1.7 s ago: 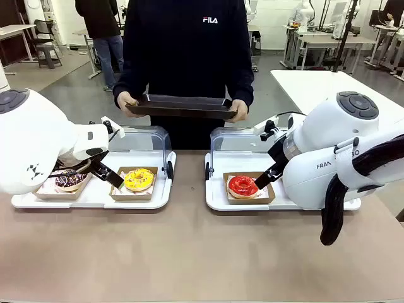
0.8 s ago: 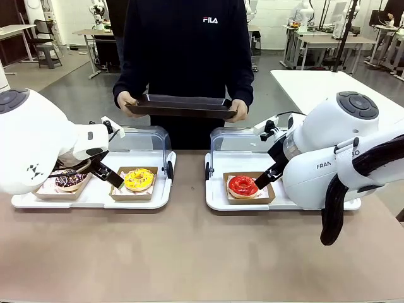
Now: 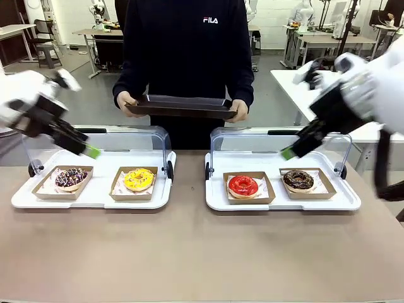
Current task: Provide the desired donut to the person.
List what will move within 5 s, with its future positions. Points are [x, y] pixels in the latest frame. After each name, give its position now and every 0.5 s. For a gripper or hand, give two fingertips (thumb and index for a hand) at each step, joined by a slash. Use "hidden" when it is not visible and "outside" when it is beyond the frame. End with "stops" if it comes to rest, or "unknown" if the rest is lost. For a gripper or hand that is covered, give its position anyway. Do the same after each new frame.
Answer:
robot's left gripper: [98, 157]/[87, 143] [30, 149]/[26, 131] [25, 149]/[18, 130] [23, 150]/[17, 131] [23, 150]/[17, 131] [23, 149]/[17, 129] [16, 145]/[12, 124] [14, 143]/[9, 120] [13, 133]/[7, 110] [19, 128]/[13, 105] [18, 128]/[12, 105]
robot's right gripper: [300, 139]/[285, 156] [357, 120]/[348, 143] [376, 120]/[374, 145] [374, 125]/[375, 149] stops

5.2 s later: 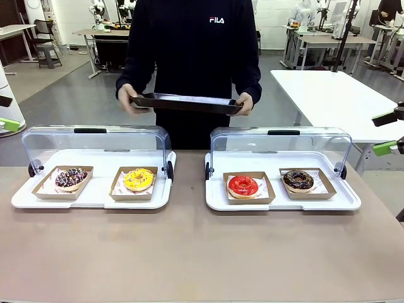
dark serving tray: [187, 104] [181, 106] [175, 106] [182, 107] [189, 108] stops
hand on the left: [137, 97]/[148, 110] [93, 108]/[79, 123] [81, 110]/[65, 125] [81, 110]/[65, 125] [83, 111]/[66, 125] [85, 111]/[67, 125] stops
hand on the right: [237, 103]/[231, 115] [228, 102]/[230, 113] [222, 101]/[226, 111] [230, 99]/[233, 111] [236, 101]/[239, 112] stops
robot's left gripper: [18, 128]/[11, 105] [18, 128]/[11, 105] [18, 128]/[11, 105] [18, 128]/[11, 105] [25, 150]/[23, 125] outside outside/[11, 153] [20, 195]/[31, 170] [37, 204]/[46, 180] [35, 204]/[44, 180] [38, 204]/[45, 186]

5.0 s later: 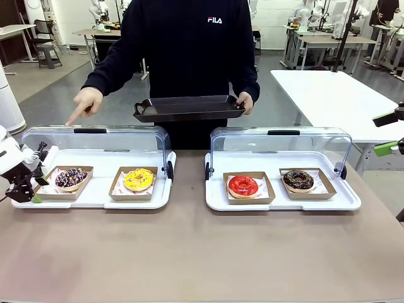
sprinkled chocolate donut in paper box: [64, 182] [64, 182] [66, 182] [62, 179] [38, 167] [11, 150] [8, 143] stops
dark serving tray: [189, 109] [189, 109] [189, 108] [190, 108] [188, 109] [186, 109] [185, 109] [183, 109] [179, 107] [178, 112] [177, 112]
hand on the left: [86, 112]/[67, 125] [86, 112]/[67, 125] [86, 111]/[67, 125] [102, 107]/[89, 119] [130, 103]/[128, 112] [138, 107]/[134, 114] [138, 106]/[134, 113] [136, 104]/[135, 111] [119, 100]/[120, 109] [117, 106]/[119, 114] [117, 107]/[119, 115]
hand on the right: [237, 102]/[240, 112] [237, 102]/[240, 112] [237, 102]/[240, 112] [238, 103]/[240, 113] [237, 102]/[240, 113] [234, 103]/[239, 113] [232, 104]/[239, 114] [235, 102]/[238, 112] [244, 102]/[246, 112] [244, 107]/[246, 116] [245, 108]/[246, 117]
robot's left gripper: [38, 204]/[45, 186] [41, 202]/[44, 196] [43, 198]/[43, 198] [39, 196]/[40, 196] [5, 188]/[5, 188] outside stops

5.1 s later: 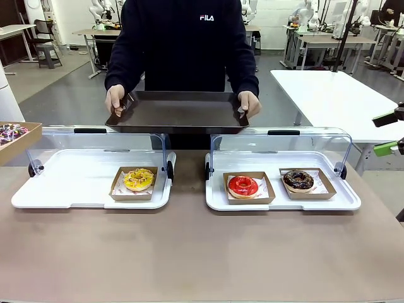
sprinkled chocolate donut in paper box: [6, 141] [33, 105] [77, 99] [126, 101] [156, 104] [155, 109] [154, 111] [154, 111] [161, 102] [164, 104] [164, 104]
dark serving tray: [177, 112] [177, 113] [177, 113] [177, 113] [177, 112] [178, 113] [178, 114] [178, 114] [184, 105] stops
hand on the left: [117, 107]/[119, 115] [113, 105]/[119, 115] [112, 104]/[119, 115] [112, 104]/[119, 115] [113, 104]/[120, 115] [114, 105]/[120, 115] [115, 105]/[121, 116] [121, 101]/[122, 113] [124, 98]/[132, 107] [131, 100]/[137, 108] [130, 101]/[138, 108]
hand on the right: [245, 108]/[246, 117] [244, 110]/[245, 118] [244, 109]/[245, 118] [244, 108]/[245, 117] [245, 108]/[246, 117] [245, 108]/[247, 117] [246, 110]/[246, 118] [245, 110]/[246, 118] [240, 101]/[241, 110] stops
robot's left gripper: outside outside [81, 92]/[81, 91] [130, 103]/[130, 103] [133, 116]/[134, 116] [129, 125]/[139, 109] [128, 120]/[139, 102] [123, 120]/[136, 101] [123, 120]/[136, 101] [123, 119]/[136, 99] [63, 108]/[80, 85]

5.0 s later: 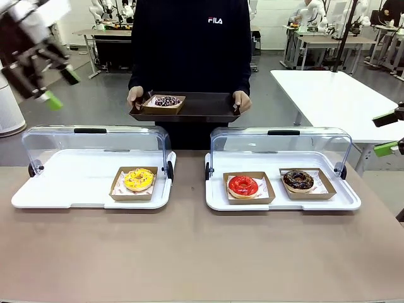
sprinkled chocolate donut in paper box: [164, 104] [163, 103] [161, 103] [160, 103] [160, 102] [159, 101] [158, 100] [153, 99] [147, 99] [149, 98] [156, 99]
dark serving tray: [185, 107] [184, 106] [182, 106] [180, 106] [180, 105] [179, 105] [177, 104] [172, 104] [166, 104] [169, 103] [175, 103]
hand on the left: [130, 101]/[138, 108] [131, 101]/[137, 108] [133, 100]/[134, 107] [132, 101]/[133, 107] [132, 100]/[133, 107] [131, 100]/[133, 106] [130, 99]/[132, 104] [126, 97]/[128, 103] [119, 96]/[121, 102] [121, 96]/[123, 102] [128, 97]/[130, 103]
hand on the right: [238, 104]/[238, 112] [237, 103]/[237, 111] [235, 103]/[235, 110] [233, 103]/[234, 110] [233, 102]/[234, 110] [233, 100]/[234, 109] [238, 94]/[235, 108] [238, 110]/[245, 129] stops
robot's left gripper: [63, 108]/[80, 85] [27, 147]/[40, 118] [16, 150]/[25, 119] [12, 144]/[17, 112] [24, 150]/[30, 119] [28, 157]/[35, 127] stops

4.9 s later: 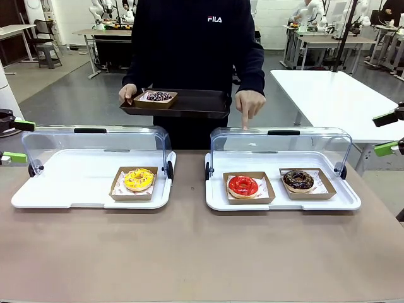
robot's right gripper: [375, 124]/[376, 150] [311, 133]/[311, 155] [293, 151]/[293, 170] [287, 152]/[286, 171] [271, 184]/[272, 205] [270, 188]/[276, 209] [268, 189]/[273, 205] [267, 193]/[270, 202] [267, 198]/[268, 199] [266, 197]/[266, 197] [274, 200]/[275, 200]

